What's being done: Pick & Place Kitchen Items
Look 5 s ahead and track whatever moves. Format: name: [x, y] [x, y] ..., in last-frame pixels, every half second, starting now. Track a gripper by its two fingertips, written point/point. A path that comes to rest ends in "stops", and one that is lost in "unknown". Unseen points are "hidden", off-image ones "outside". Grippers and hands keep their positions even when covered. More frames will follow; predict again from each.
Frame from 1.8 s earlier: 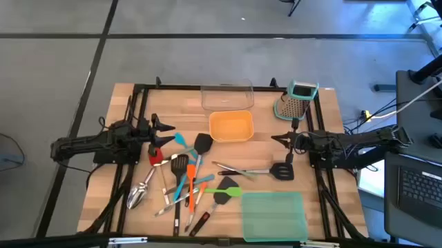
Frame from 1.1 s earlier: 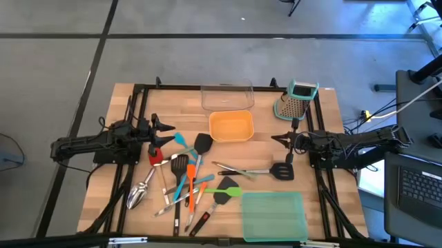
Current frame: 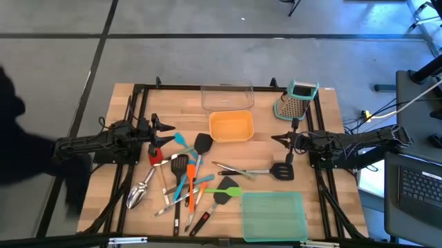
robot's left gripper: [175, 129]/[175, 137] [175, 129]/[175, 137] [175, 129]/[175, 137] [175, 129]/[175, 137] [175, 129]/[175, 137] [175, 129]/[175, 137] [175, 129]/[175, 137] [175, 129]/[175, 137] [162, 112]/[162, 121] [145, 101]/[142, 108] [165, 110]/[162, 118]

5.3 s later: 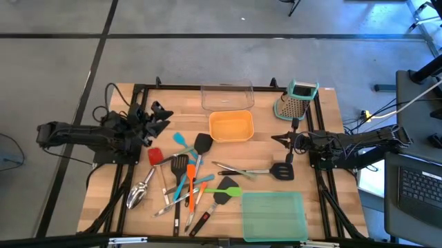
robot's left gripper: [175, 113]/[173, 122] [178, 112]/[174, 123] [175, 146]/[167, 159] [178, 138]/[173, 152] [179, 138]/[174, 152] [179, 138]/[174, 152] [180, 139]/[175, 152] stops
robot's right gripper: [271, 137]/[271, 137] [271, 137]/[271, 137] [271, 137]/[271, 137] [271, 137]/[271, 137] [293, 160]/[293, 160] [286, 144]/[286, 144] [287, 145]/[287, 145] [289, 141]/[289, 141] [289, 138]/[289, 138] [280, 140]/[280, 140] [265, 160]/[264, 154]

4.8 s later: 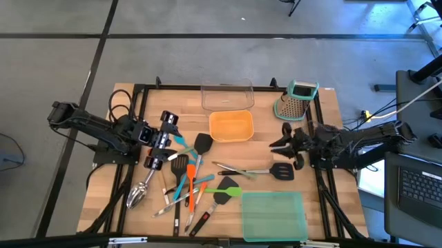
black slotted spatula: [258, 172] [258, 172] [258, 172] [258, 169] [256, 166] [249, 158] [252, 133] [245, 119] [240, 120] [237, 124] [235, 128]
green-handled knife: [234, 169] [234, 169] [234, 169] [234, 162] [234, 154] stops
robot's left gripper: [182, 137]/[177, 151] [182, 137]/[178, 151] [183, 137]/[178, 150] [183, 137]/[178, 150] [183, 137]/[178, 151] [184, 136]/[180, 150] [193, 104]/[196, 113] [210, 102]/[214, 109] [224, 106]/[228, 114] [225, 107]/[227, 110] [227, 110]/[229, 113]
robot's right gripper: [270, 152]/[268, 147] [265, 173]/[264, 167] [266, 175]/[266, 168] [264, 171]/[264, 167] [262, 170]/[262, 167] [252, 160]/[252, 156] [257, 130]/[260, 127] [255, 117]/[258, 115] [249, 120]/[252, 118] [248, 121]/[251, 119] [245, 123]/[248, 121]

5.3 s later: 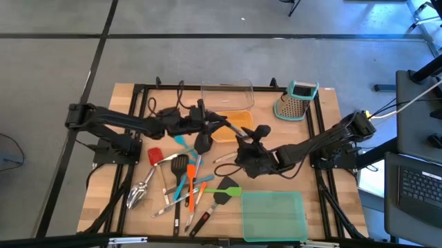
black slotted spatula: [233, 130] [223, 159] [218, 176] [221, 178] [222, 176] [226, 180] [236, 188] [249, 197] [266, 212] stops
robot's left gripper: [228, 119]/[228, 121] [217, 152]/[215, 155] [210, 168]/[208, 171] [211, 168]/[208, 171] [213, 168]/[211, 170] [216, 166]/[211, 172] [218, 137]/[216, 148] [217, 148]/[215, 159] [216, 175]/[212, 186] [217, 179]/[213, 190] [217, 179]/[213, 190]
robot's right gripper: [236, 136]/[241, 127] [239, 185]/[235, 174] [231, 180]/[226, 169] [225, 188]/[218, 178] [221, 187]/[217, 182] [222, 188]/[220, 185] [227, 189]/[226, 186] [246, 202]/[245, 198] [257, 214]/[257, 210] [261, 211]/[261, 208] [263, 212]/[263, 209]

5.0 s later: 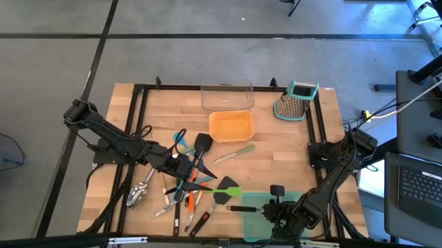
robot's left gripper: [217, 179]/[213, 190] [217, 180]/[213, 191] [217, 180]/[212, 191] [216, 182]/[212, 193] [215, 185]/[210, 196] [211, 186]/[208, 196] [214, 188]/[213, 197] [211, 186]/[211, 194] [212, 184]/[211, 192] [211, 186]/[211, 193] [211, 190]/[211, 191]
robot's right gripper: [263, 212]/[263, 209] [263, 213]/[263, 209] [262, 217]/[263, 207] [260, 215]/[261, 203] [250, 206]/[251, 193] [242, 201]/[244, 188] stops

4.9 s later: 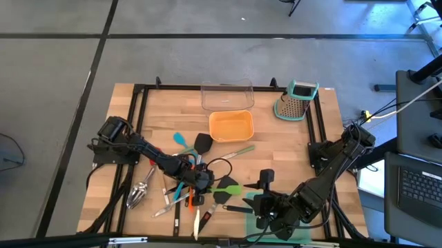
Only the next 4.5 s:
green silicone spatula: [224, 190] [226, 188] [228, 185] [232, 178] [240, 177] [242, 182] [236, 189] [244, 190] [239, 205] [227, 218]
robot's left gripper: [211, 190]/[211, 192] [213, 189]/[213, 189] [219, 186]/[219, 187] [225, 179]/[225, 179] [231, 177]/[231, 178] [241, 189]/[241, 190] [243, 190]/[243, 191] [251, 196]/[251, 197] [244, 207]/[244, 208] [234, 215]/[234, 216]
robot's right gripper: [243, 198]/[245, 185] [244, 198]/[245, 185] [244, 199]/[245, 186] [248, 197]/[249, 185] [266, 202]/[267, 189] [270, 196]/[275, 185] [263, 194]/[269, 183] [255, 189]/[262, 179] [249, 207]/[253, 194] [240, 223]/[242, 209]

